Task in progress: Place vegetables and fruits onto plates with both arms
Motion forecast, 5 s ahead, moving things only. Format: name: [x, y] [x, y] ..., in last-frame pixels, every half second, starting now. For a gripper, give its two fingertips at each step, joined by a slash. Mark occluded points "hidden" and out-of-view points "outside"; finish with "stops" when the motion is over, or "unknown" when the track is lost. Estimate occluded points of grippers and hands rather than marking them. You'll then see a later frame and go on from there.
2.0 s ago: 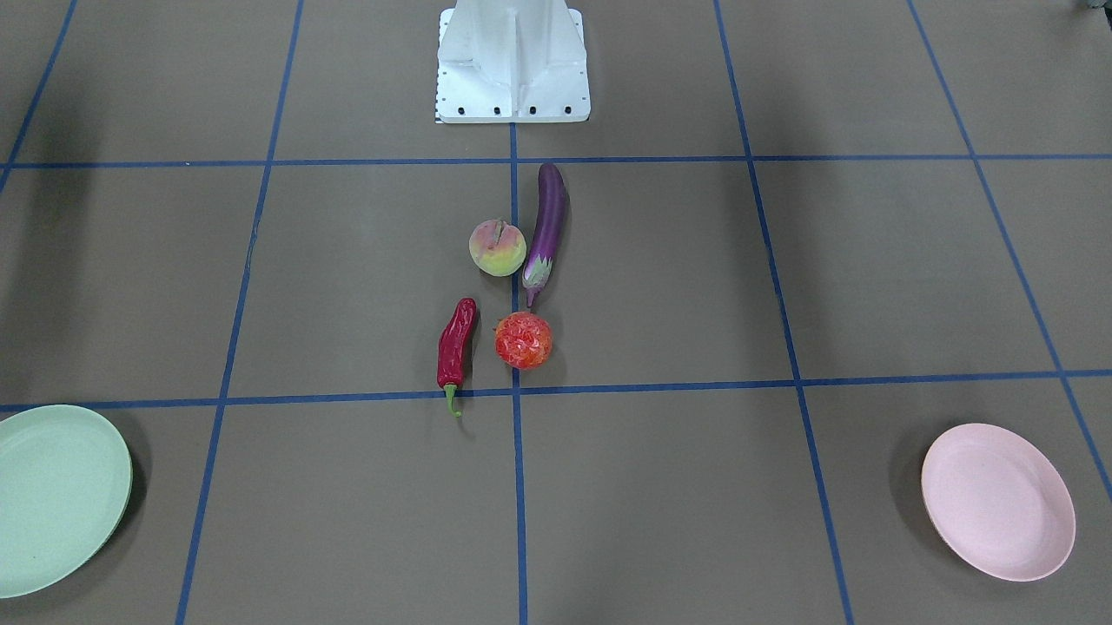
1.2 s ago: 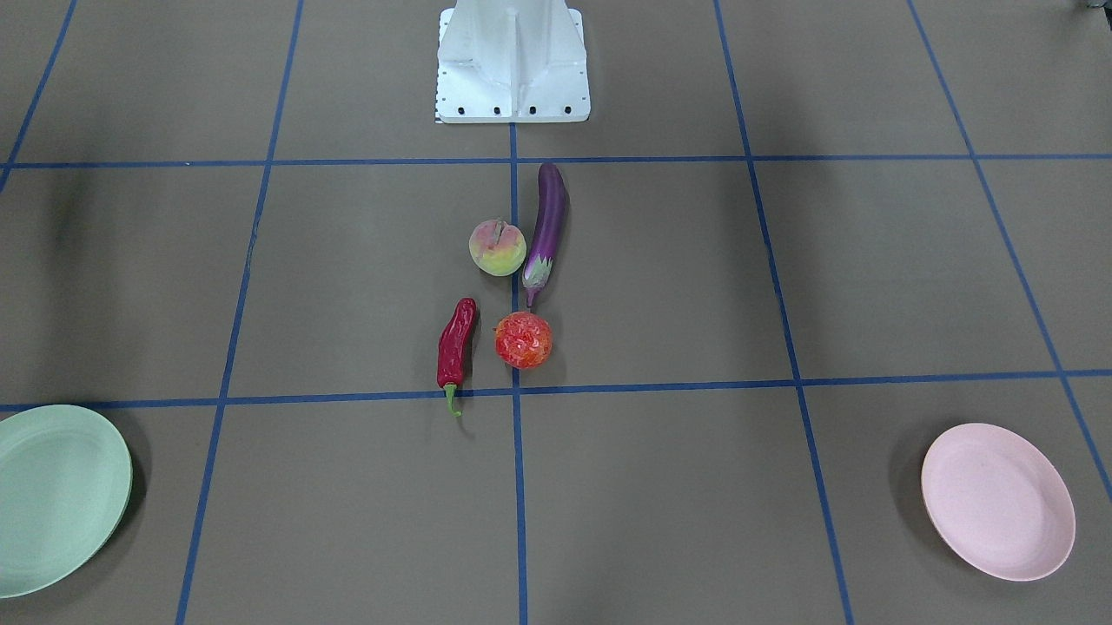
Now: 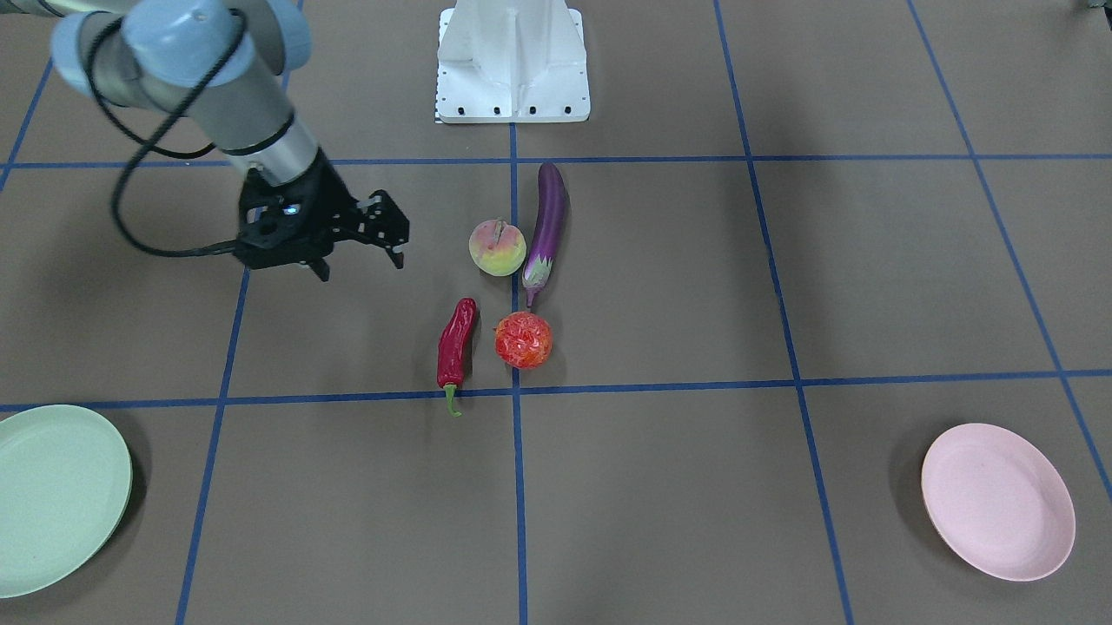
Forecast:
yellow-pink peach: [497, 248] [497, 248] [497, 248] [497, 248] [497, 248] [438, 291] [251, 380] [129, 427] [13, 472] [7, 462] [7, 450]
robot's right gripper: [397, 266]/[329, 278] [475, 254]/[411, 260] [521, 251]/[460, 254] [526, 245]/[468, 249] [523, 248]/[471, 252] [498, 272]/[440, 278] [287, 370]/[214, 387] [64, 449]/outside [35, 461]/outside [193, 444]/[120, 460] [440, 396]/[372, 399]

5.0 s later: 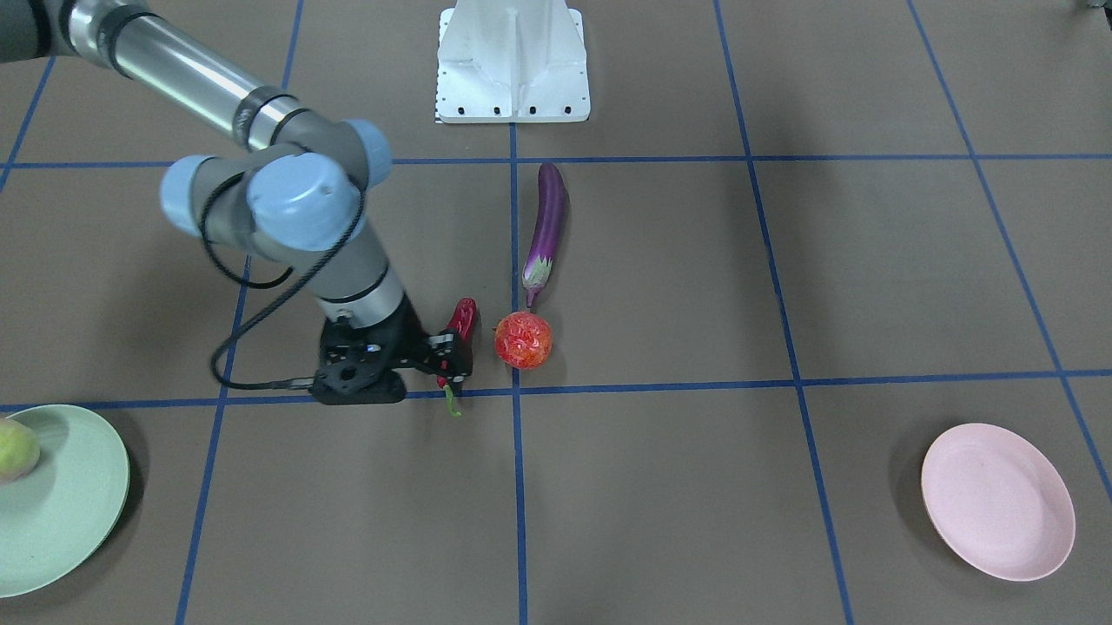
yellow-pink peach: [7, 450] [15, 455] [23, 460] [31, 465] [31, 469] [30, 473] [28, 471] [24, 456] [19, 441] [23, 446] [31, 462]
red pomegranate: [523, 340] [523, 340] [523, 340] [523, 340] [485, 369] [447, 399] [378, 430] [235, 465] [93, 499] [28, 519] [10, 529]
robot's left gripper: outside outside outside outside outside outside outside outside outside outside [1110, 270]/[1045, 255]
robot's right gripper: [450, 392]/[381, 395] [548, 342]/[481, 343] [554, 334]/[489, 335] [552, 332]/[491, 334] [549, 334]/[493, 336] [529, 354]/[479, 359] [396, 425]/[340, 438] [208, 478]/[146, 500] [51, 499]/outside [48, 489]/outside [51, 480]/outside

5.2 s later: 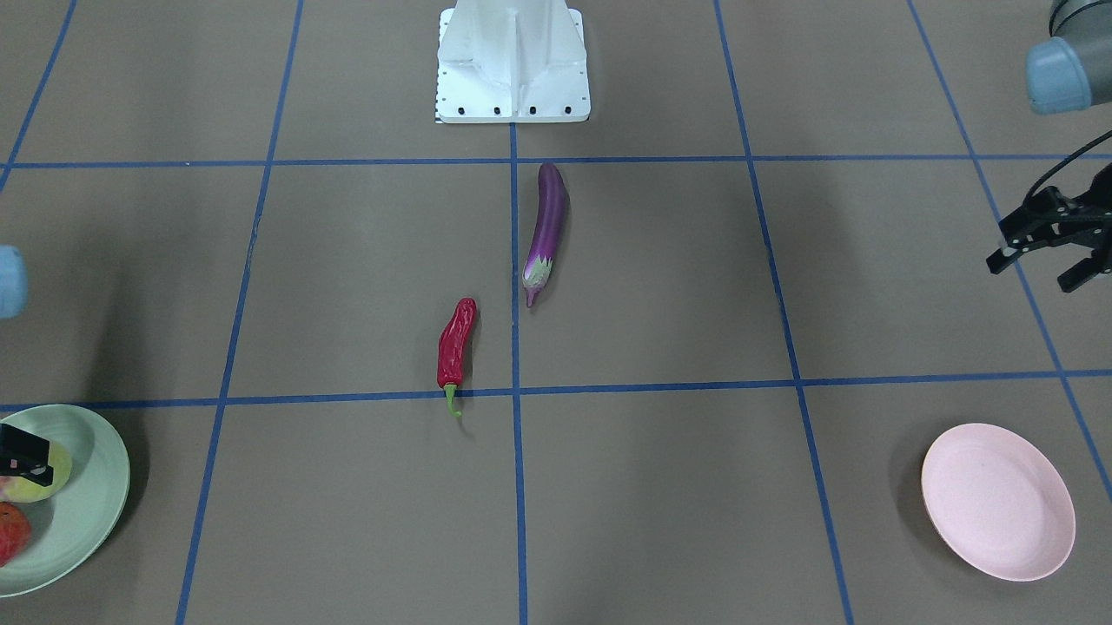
purple eggplant: [546, 231] [546, 231] [546, 231] [546, 231] [546, 231] [546, 231] [546, 231] [586, 275] [627, 320] [668, 366] [817, 428]
robot's left gripper: [1054, 286]/[988, 269] [836, 287]/[777, 269] [683, 270]/[620, 266] [610, 257]/[549, 257] [585, 251]/[526, 251] [571, 238]/[515, 235] [568, 242]/[521, 239] [553, 246]/[524, 243] [560, 272]/[537, 269] [673, 367]/[645, 361] [900, 482]/[870, 470]
robot's right gripper: [43, 481]/outside outside outside outside outside stops

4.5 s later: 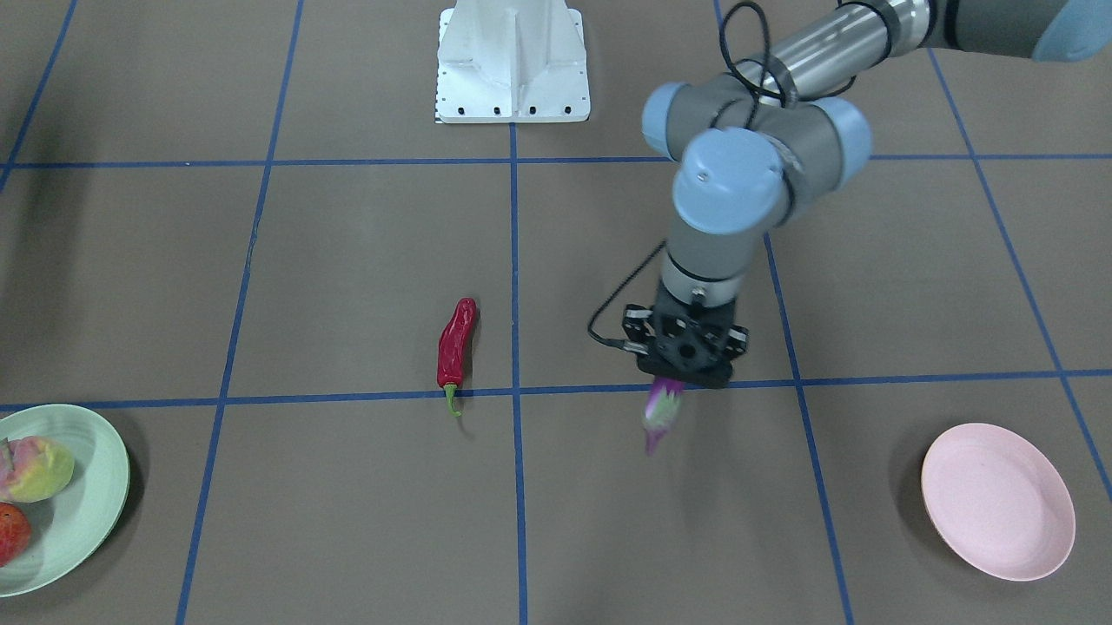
purple eggplant: [671, 368] [825, 432] [978, 495] [1033, 523] stops
red chili pepper: [455, 351] [455, 351] [455, 351] [455, 351] [455, 351] [455, 351] [455, 351] [455, 351] [458, 360] [461, 369] [464, 378]
robot's left gripper: [685, 374]/[658, 368] [909, 486]/[880, 474] [1038, 531]/[1004, 520] [1081, 540]/[998, 517] [997, 509]/[908, 493] [753, 426]/[680, 419] [558, 350]/[491, 346] [491, 349]/[426, 345] [480, 349]/[425, 346] [454, 346]/[432, 345] [467, 371]/[444, 369]

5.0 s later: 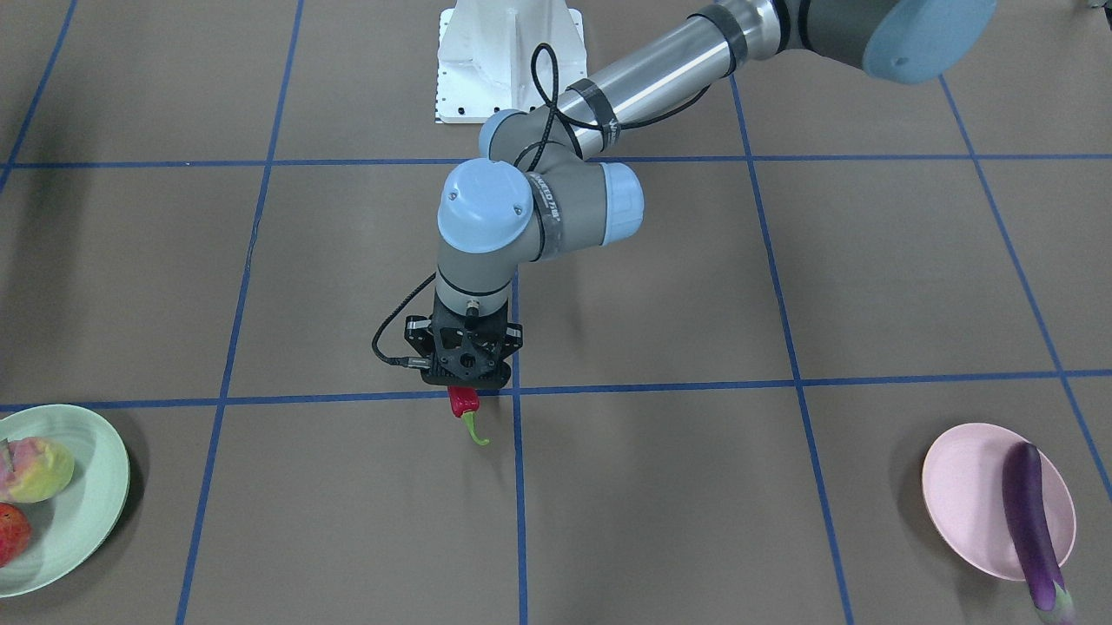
red chili pepper: [464, 379] [663, 458] [858, 509] [987, 500] stops
robot's left gripper: [471, 374]/[447, 372] [603, 451]/[578, 446] [886, 505]/[861, 495] [1012, 491]/[985, 480] [1047, 496]/[968, 465] outside/[1041, 402] outside outside outside outside outside/[1110, 173]

